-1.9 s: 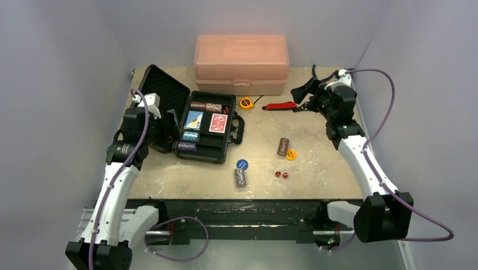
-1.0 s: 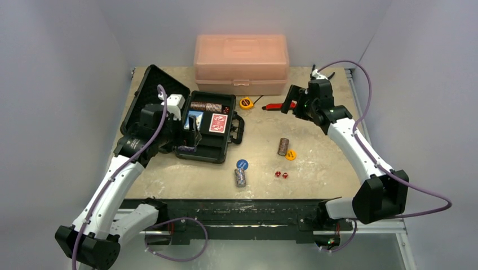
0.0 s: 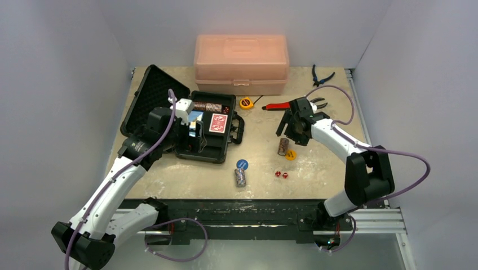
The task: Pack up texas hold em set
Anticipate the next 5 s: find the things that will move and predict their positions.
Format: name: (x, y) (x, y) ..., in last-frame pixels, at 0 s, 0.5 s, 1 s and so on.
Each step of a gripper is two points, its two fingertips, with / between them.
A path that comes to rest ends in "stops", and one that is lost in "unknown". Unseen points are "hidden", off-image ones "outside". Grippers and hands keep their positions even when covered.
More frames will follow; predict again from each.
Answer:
brown poker chip stack: (283, 146) (283, 146) (283, 146) (282, 147) (280, 132) (278, 113) (284, 101) (273, 87) (246, 93) (221, 119) hidden
robot's left gripper: (187, 138)/(206, 143) (187, 138)/(206, 143) (187, 137)/(206, 143) (187, 137)/(206, 143) (186, 138)/(205, 143) (186, 137)/(205, 143) (186, 137)/(204, 143) (186, 137)/(204, 143) (171, 134)/(191, 138) (143, 136)/(167, 135) (139, 137)/(165, 134)
robot's right gripper: (279, 134)/(295, 142) (279, 140)/(292, 146) (279, 144)/(288, 147) (279, 144)/(287, 147) (274, 132)/(282, 134) (271, 106)/(279, 108) (281, 100)/(289, 101) (269, 90)/(277, 86) (243, 96)/(248, 90) (218, 122)/(221, 114) (205, 135)/(208, 127)

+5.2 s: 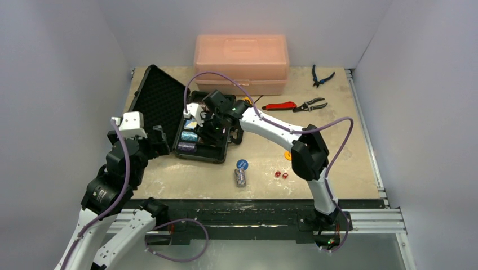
robot's right gripper: (205, 143)/(207, 135) (202, 147)/(204, 139) (202, 152)/(204, 144) (201, 152)/(203, 144) (198, 153)/(201, 142) (196, 149)/(203, 133) (211, 149)/(214, 145) (214, 153)/(214, 152) (213, 151)/(214, 149) (211, 137)/(228, 122) (226, 146)/(245, 138)

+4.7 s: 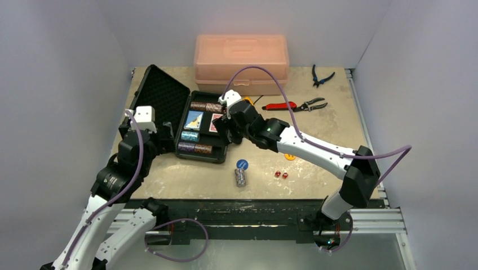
grey poker chip stack: (240, 178) (240, 178) (240, 178) (240, 178) (240, 178) (240, 178) (240, 178) (240, 178) hidden hidden (235, 136)
robot's right gripper: (221, 134)/(240, 121) (231, 161)/(250, 156) (229, 177)/(249, 173) (235, 179)/(248, 177) (235, 178)/(244, 176) (235, 181)/(246, 178) (234, 181)/(247, 178) (237, 180)/(245, 178) (234, 173)/(242, 169) (238, 149)/(246, 144) (239, 132)/(246, 126)

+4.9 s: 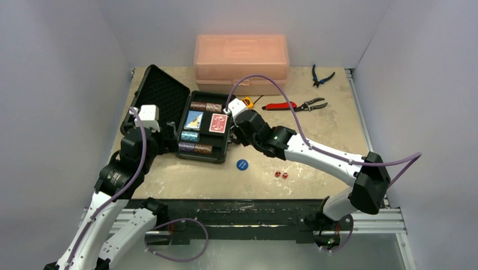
grey poker chip stack: (235, 136) (229, 131) (224, 126) (218, 122) hidden hidden hidden hidden hidden hidden hidden
robot's right gripper: (241, 133)/(248, 127) (231, 133)/(235, 125) (224, 129)/(228, 121) (219, 126)/(222, 117) (218, 130)/(220, 122) (216, 131)/(219, 124) (213, 137)/(216, 129) (212, 141)/(214, 133) stops

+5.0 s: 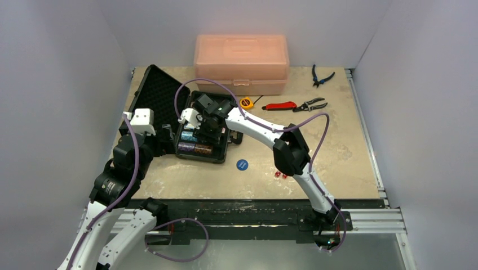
robot's right gripper: (211, 142)/(214, 131) (211, 129)/(216, 116) (222, 143)/(230, 132) (225, 141)/(227, 139) (225, 145)/(225, 145) (222, 148)/(222, 148) (220, 144)/(220, 144) (219, 142)/(219, 142) (215, 138)/(215, 138) stops

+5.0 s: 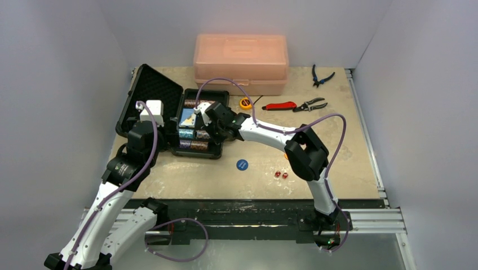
robot's right gripper: (212, 139)/(212, 139) (212, 139)/(212, 139) (211, 131)/(212, 130) (213, 130)/(214, 129) (214, 136)/(214, 136) (210, 136)/(211, 136) (210, 138)/(212, 137) (208, 130)/(214, 127) (208, 126)/(222, 118) (218, 124)/(239, 115) (238, 116)/(260, 115)

